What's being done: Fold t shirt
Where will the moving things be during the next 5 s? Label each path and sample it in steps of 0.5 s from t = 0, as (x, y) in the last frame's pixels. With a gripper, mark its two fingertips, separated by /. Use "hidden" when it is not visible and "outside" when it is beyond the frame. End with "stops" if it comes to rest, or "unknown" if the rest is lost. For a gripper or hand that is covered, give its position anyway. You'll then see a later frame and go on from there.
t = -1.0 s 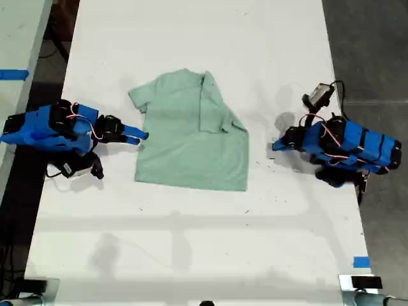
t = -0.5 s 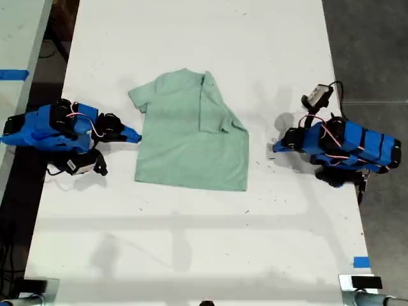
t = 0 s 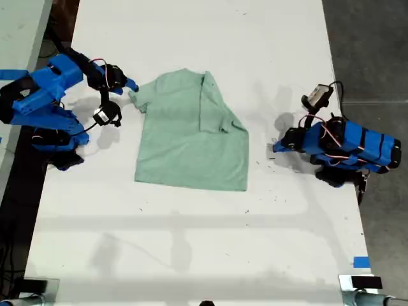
robot's left gripper: (128, 89)/(136, 87) (133, 89)/(142, 88) (139, 83)/(139, 83) (188, 101)/(194, 101) (160, 71)/(161, 71) (131, 89)/(131, 89) (140, 115)/(140, 115) stops

